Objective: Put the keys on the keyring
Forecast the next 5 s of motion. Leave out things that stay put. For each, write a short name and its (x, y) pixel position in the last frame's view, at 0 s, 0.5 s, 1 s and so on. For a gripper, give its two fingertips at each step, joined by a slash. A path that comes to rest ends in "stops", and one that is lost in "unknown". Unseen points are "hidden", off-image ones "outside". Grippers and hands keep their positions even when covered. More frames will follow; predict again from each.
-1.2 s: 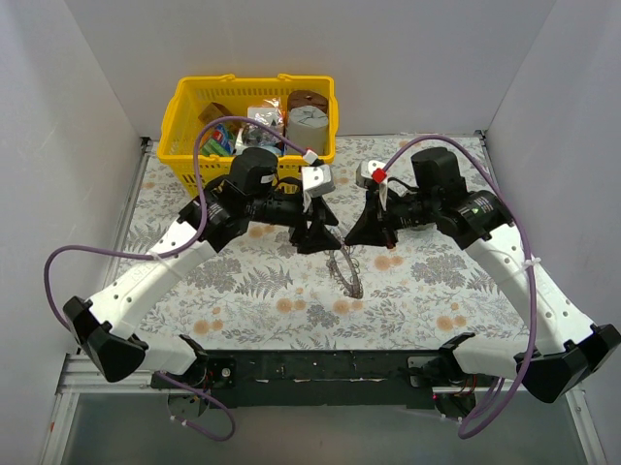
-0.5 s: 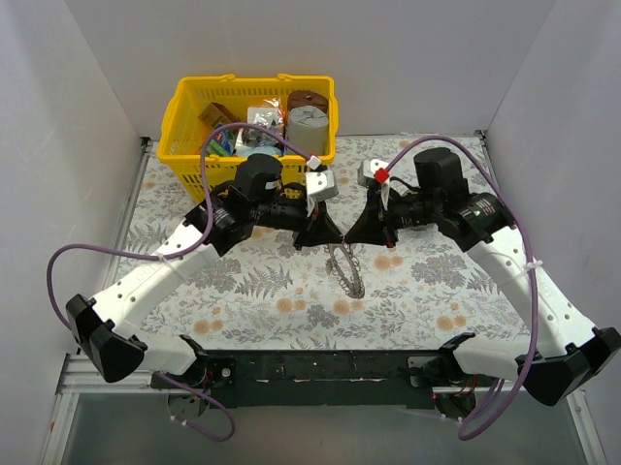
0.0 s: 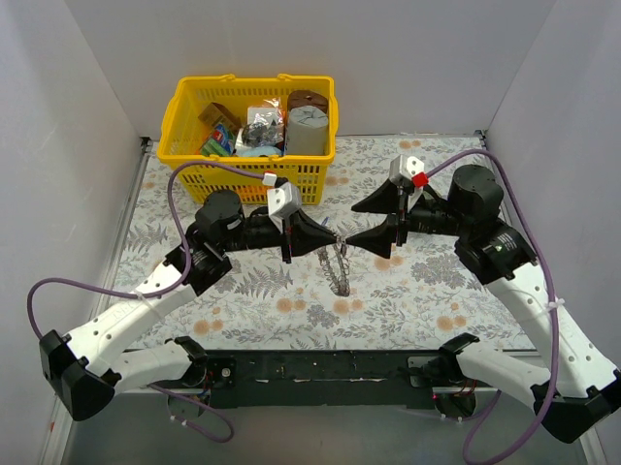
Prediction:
large metal keyring with tagged keys: (336, 266) (334, 264) (333, 264) (327, 264) (330, 265) (336, 268) (356, 270) (381, 257) (372, 265) (366, 280) (364, 281)
robot's left gripper: (337, 237)/(337, 239) (337, 230)/(338, 233) (337, 228)/(338, 231) (337, 229)/(338, 231) (334, 228)/(334, 230) (334, 231)/(335, 233) (356, 243)/(357, 244) (382, 227)/(384, 228) (351, 279)/(352, 281) (346, 271)/(356, 282) (337, 257)/(359, 279)
robot's right gripper: (345, 238)/(350, 209) (342, 231)/(342, 225) (342, 230)/(342, 230) (339, 232)/(339, 232) (345, 244)/(351, 213) (348, 244)/(357, 211) (354, 246)/(366, 212) (358, 246)/(372, 213) (355, 251)/(368, 220) stops

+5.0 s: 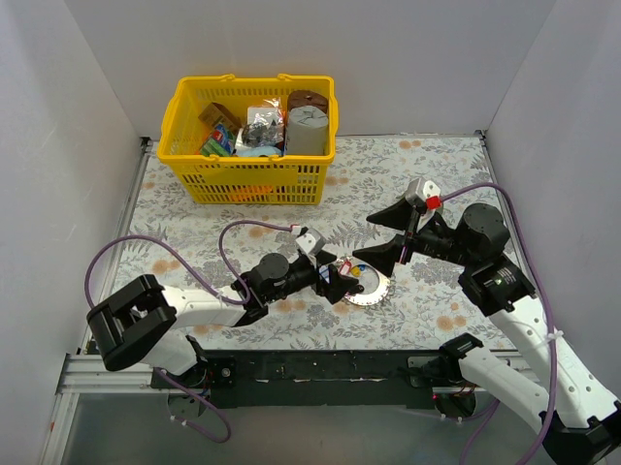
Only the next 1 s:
robot's left gripper: (336, 257)/(358, 279) (285, 244)/(311, 243) (225, 244)/(250, 229)
robot's right gripper: (353, 250)/(365, 219) (358, 241)/(380, 221) (395, 226)/(426, 222)

